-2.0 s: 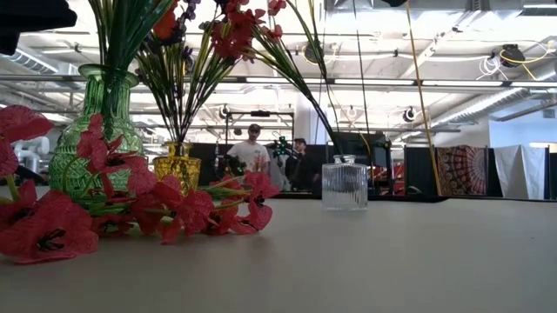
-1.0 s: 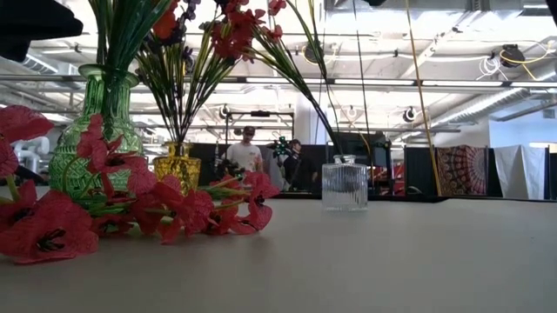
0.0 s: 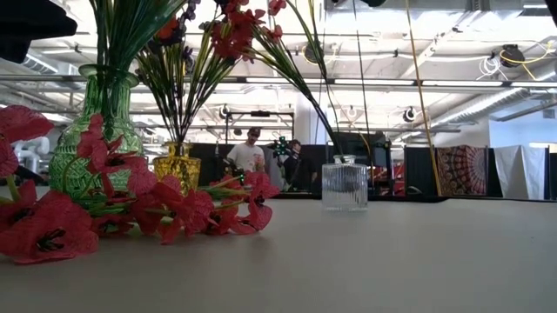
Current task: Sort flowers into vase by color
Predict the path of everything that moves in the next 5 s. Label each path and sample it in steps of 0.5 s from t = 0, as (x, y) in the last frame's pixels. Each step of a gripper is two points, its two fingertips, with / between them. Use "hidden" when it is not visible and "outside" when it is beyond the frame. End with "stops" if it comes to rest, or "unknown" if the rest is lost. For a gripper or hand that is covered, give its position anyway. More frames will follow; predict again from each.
flower bunch with dark green stems: (118, 45) (116, 55) stops
robot's left gripper: (74, 31)/(61, 20) (73, 30)/(60, 19) (61, 9)/outside outside outside outside (20, 190)/outside (27, 197)/outside (26, 203)/outside (16, 215)/outside outside

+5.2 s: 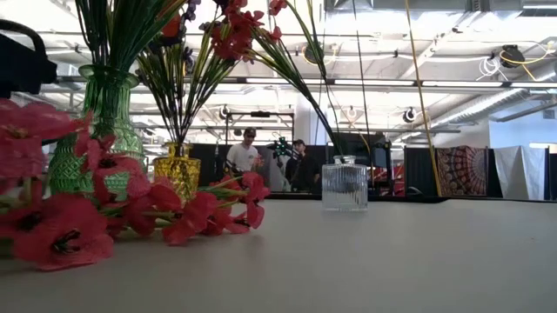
red flower bunch: (109, 198) (97, 197) hidden hidden hidden hidden hidden hidden hidden hidden hidden

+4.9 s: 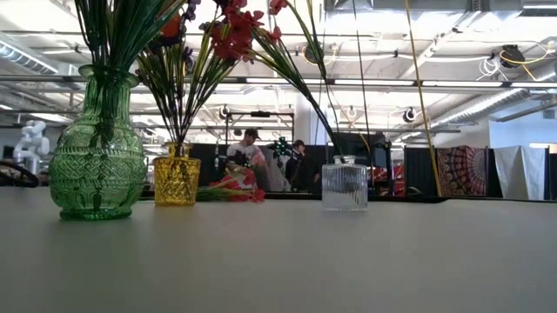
red flower bunch: hidden hidden hidden hidden (423, 20) (391, 33) (364, 41) (352, 49) (346, 54) (332, 60) (320, 65)
robot's right gripper: outside outside outside outside outside outside (356, 27)/(356, 27) (343, 56)/(343, 56) (339, 70)/(339, 70) (332, 74)/(334, 78) (331, 71)/(336, 84)

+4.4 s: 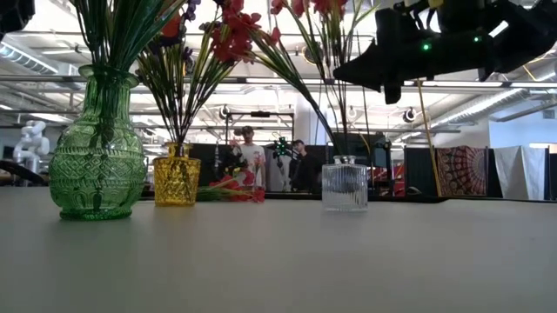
red flower bunch: (335, 59) (323, 63) (312, 68) stops
robot's left gripper: outside outside (31, 6)/outside outside outside outside outside outside outside (204, 18)/(209, 15) (201, 77)/(207, 75)
robot's right gripper: (332, 75)/(333, 76) (331, 72)/(336, 84) (347, 60)/(350, 77) (379, 50)/(373, 74) (388, 51)/(379, 78) (406, 35)/(389, 69) (411, 31)/(392, 66) (409, 46)/(390, 79) (411, 101)/(392, 125) (443, 98)/(412, 131) (458, 90)/(422, 126)

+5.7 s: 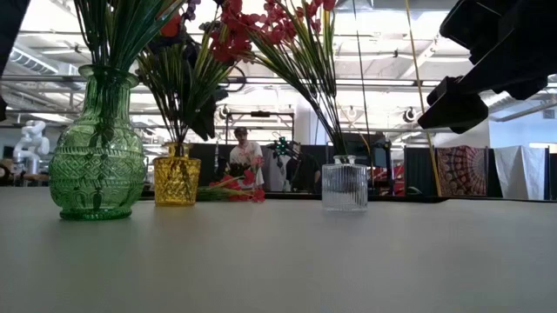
red flower bunch: (223, 190) (223, 190) (223, 190) (223, 190) (223, 190) (223, 191) (218, 171) (206, 121) (194, 71) hidden hidden
robot's left gripper: (205, 136)/(211, 133) (201, 160)/(207, 158) (202, 165)/(208, 164) (199, 174)/(204, 175) (191, 186)/(196, 188) (191, 195)/(196, 196) (187, 197)/(187, 197) (189, 167)/(189, 167) (192, 93)/(192, 93) (193, 4)/(193, 4) outside
robot's right gripper: (459, 90)/(422, 125) (460, 91)/(422, 124) (461, 91)/(422, 124) (481, 85)/(433, 121) (490, 82)/(438, 120) (490, 82)/(438, 120) (489, 81)/(439, 120) (489, 81)/(439, 120) (488, 80)/(439, 121) (482, 82)/(436, 121) (402, 2)/(376, 39)

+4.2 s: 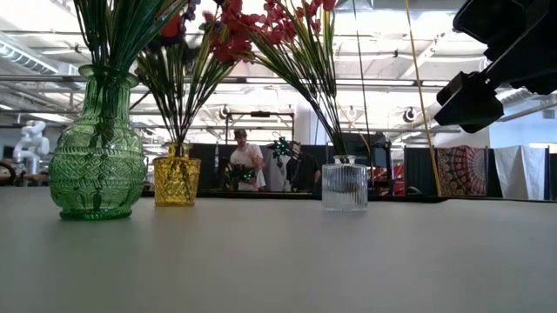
robot's left gripper: (190, 60)/(190, 59) outside outside outside outside outside outside outside outside outside outside
robot's right gripper: (488, 80)/(439, 121) (442, 63)/(408, 99) outside/(361, 23) outside outside outside outside outside outside outside outside

